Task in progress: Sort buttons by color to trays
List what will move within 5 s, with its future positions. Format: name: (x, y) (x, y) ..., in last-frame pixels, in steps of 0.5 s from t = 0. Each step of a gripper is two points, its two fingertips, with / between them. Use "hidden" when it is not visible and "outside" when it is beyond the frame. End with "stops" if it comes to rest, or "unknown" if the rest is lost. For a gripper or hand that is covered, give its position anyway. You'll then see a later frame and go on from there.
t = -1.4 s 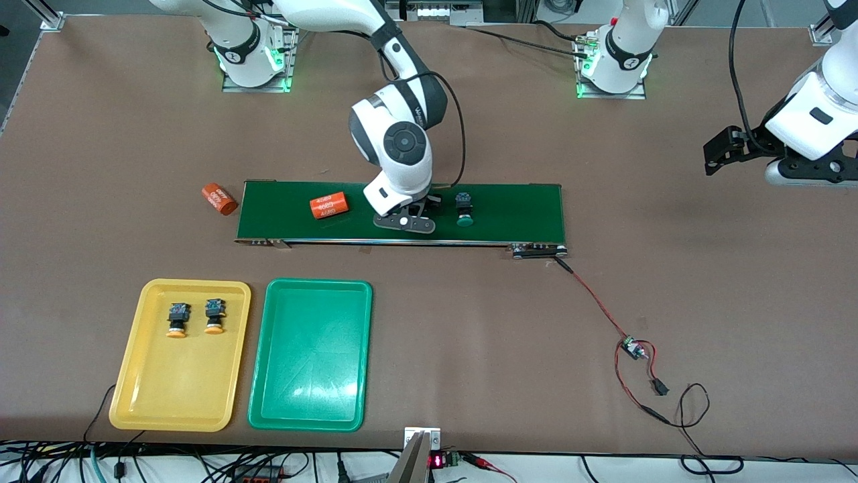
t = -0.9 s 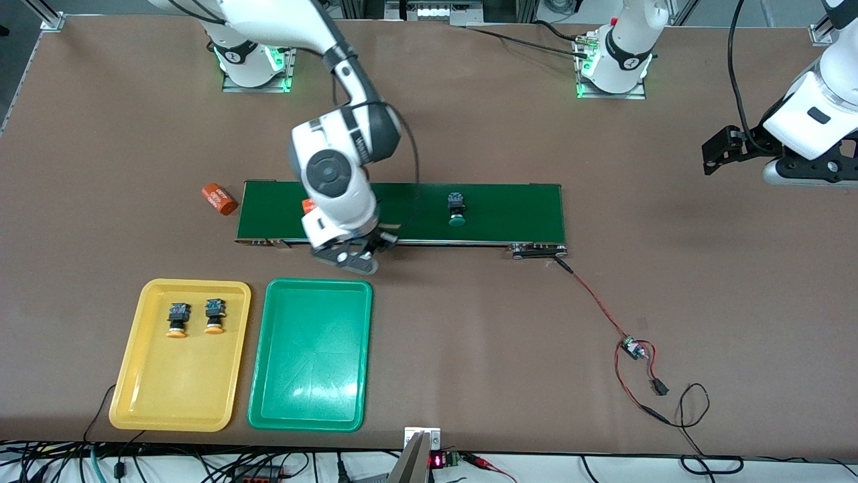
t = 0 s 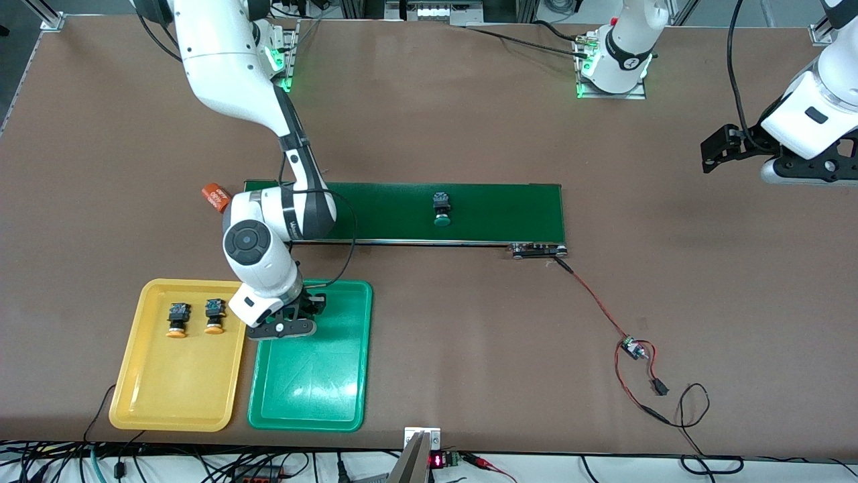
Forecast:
green push button with black body: (441, 209) (434, 209) (425, 208) (417, 208) (409, 208) (402, 208) hidden hidden hidden hidden hidden
orange cylinder: hidden (298, 205) (291, 204) (284, 204) (276, 204) (267, 204) (259, 204) (250, 204) (242, 204) (224, 222) (212, 244)
robot's right gripper: (292, 318)/(309, 317) (285, 332)/(301, 330) (281, 331)/(314, 326) (280, 296)/(319, 292) (300, 248)/(339, 247) (349, 208)/(387, 211) (362, 194)/(399, 193) (357, 200)/(393, 196) (369, 200)/(390, 199) (372, 207)/(388, 208) (344, 250)/(361, 251)

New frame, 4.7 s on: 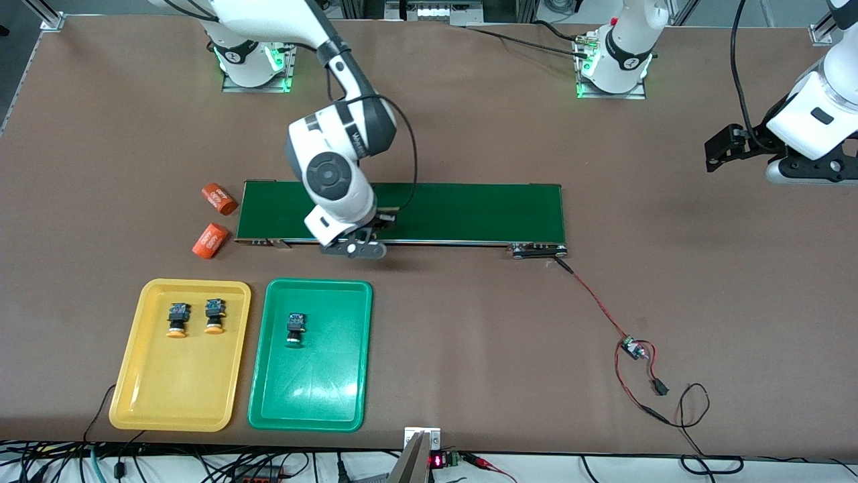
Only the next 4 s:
robot's right gripper: (360, 227)/(377, 228) (327, 273)/(344, 273) (317, 309)/(333, 306) (312, 325)/(328, 322) (316, 325)/(337, 322) (290, 313)/(328, 309) (215, 277)/(261, 274) (57, 237)/(108, 241) (47, 197)/(103, 202)

